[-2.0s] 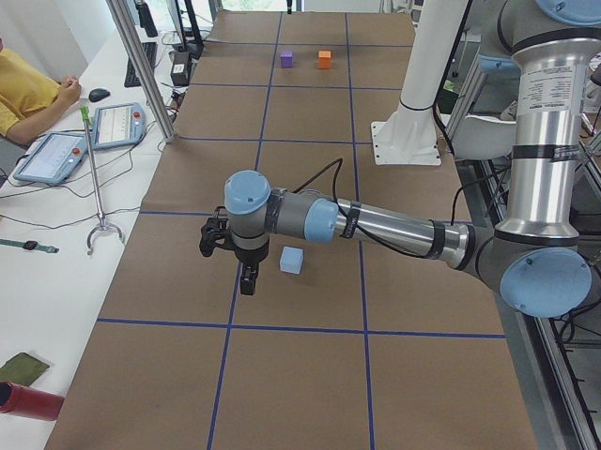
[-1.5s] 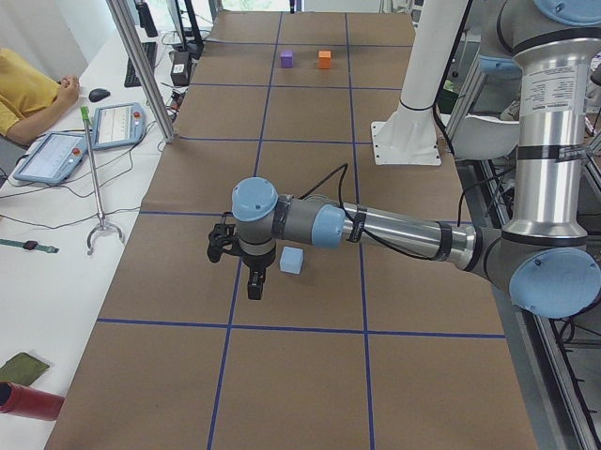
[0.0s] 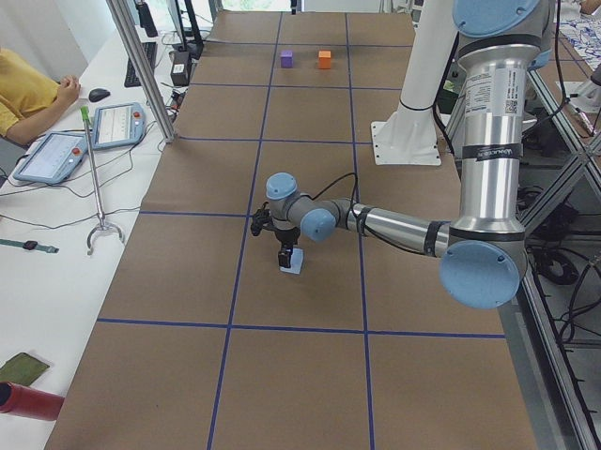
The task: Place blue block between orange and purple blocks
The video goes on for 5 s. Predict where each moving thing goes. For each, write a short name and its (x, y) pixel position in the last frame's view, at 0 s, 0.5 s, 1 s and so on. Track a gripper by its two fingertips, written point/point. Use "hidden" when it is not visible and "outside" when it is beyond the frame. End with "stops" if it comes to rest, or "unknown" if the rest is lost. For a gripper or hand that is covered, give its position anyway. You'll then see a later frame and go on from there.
light blue block: (291, 261) (289, 241) (287, 222) (288, 180) (292, 118) (295, 112) (297, 112) (297, 112) hidden hidden hidden
robot's left gripper: (288, 266)/(295, 244) (286, 271)/(293, 251) (285, 249)/(288, 236) (286, 172)/(286, 160) (289, 124)/(289, 114) (297, 117)/(297, 107) (294, 109)/(293, 94) (275, 109)/(272, 92) (276, 148)/(275, 129) (279, 163)/(279, 143) (280, 166)/(279, 147)
robot's right gripper: (294, 13)/(293, 7) (295, 15)/(294, 9) (294, 15)/(293, 9) (293, 15)/(291, 10) (293, 15)/(291, 11) (293, 15)/(291, 12) (292, 17)/(289, 14) (287, 28)/(286, 26) (284, 67)/(288, 64) (285, 104)/(289, 97) (286, 109)/(289, 101)

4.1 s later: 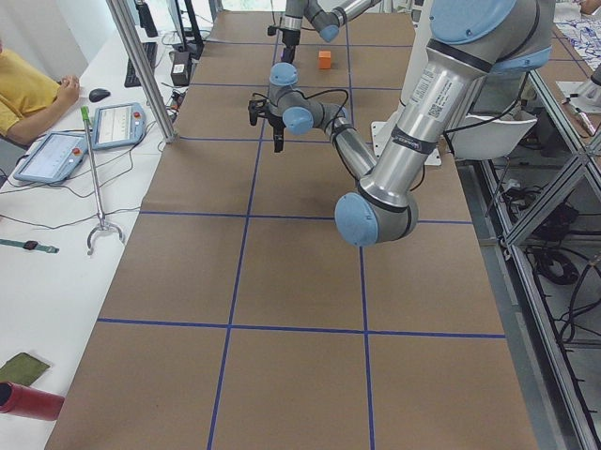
light blue block: hidden hidden hidden hidden hidden (290, 73) (295, 64) (304, 48) (303, 49) (303, 54) (304, 57)
robot's left gripper: (277, 153)/(277, 133) (279, 164)/(279, 144) (280, 167)/(279, 148) (279, 168)/(279, 148) (280, 168)/(279, 149) (280, 167)/(279, 148) stops
robot's right gripper: (285, 76)/(289, 72) (285, 105)/(289, 98) (287, 109)/(289, 102) (292, 114)/(293, 105) (294, 116)/(293, 109) (288, 105)/(288, 99) (288, 72)/(288, 67) (299, 52)/(300, 47) (300, 53)/(301, 47) (300, 57)/(301, 51) (302, 62)/(303, 57)

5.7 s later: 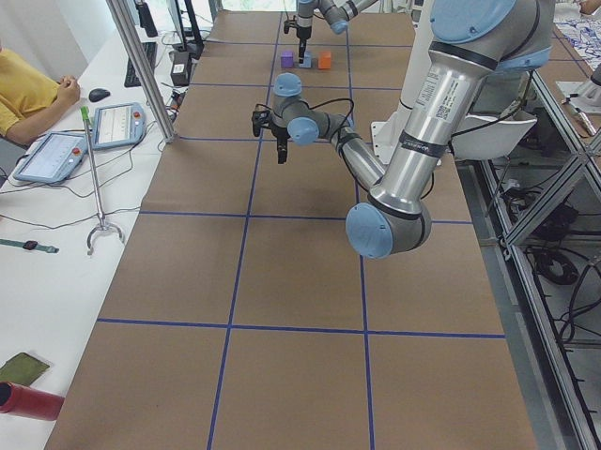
robot's left gripper: (281, 163)/(280, 143) (281, 162)/(280, 142) (284, 161)/(283, 140) (283, 186)/(286, 165) (265, 251)/(276, 226) (250, 300)/(265, 272) (250, 306)/(264, 277) (261, 298)/(271, 267) (272, 307)/(279, 275) (275, 313)/(282, 282) (276, 320)/(282, 288)
robot's right gripper: (301, 62)/(302, 56) (300, 60)/(302, 52) (299, 44)/(301, 37) (296, 22)/(297, 15) (285, 0)/outside outside outside (288, 6)/outside (289, 12)/(287, 4) stops

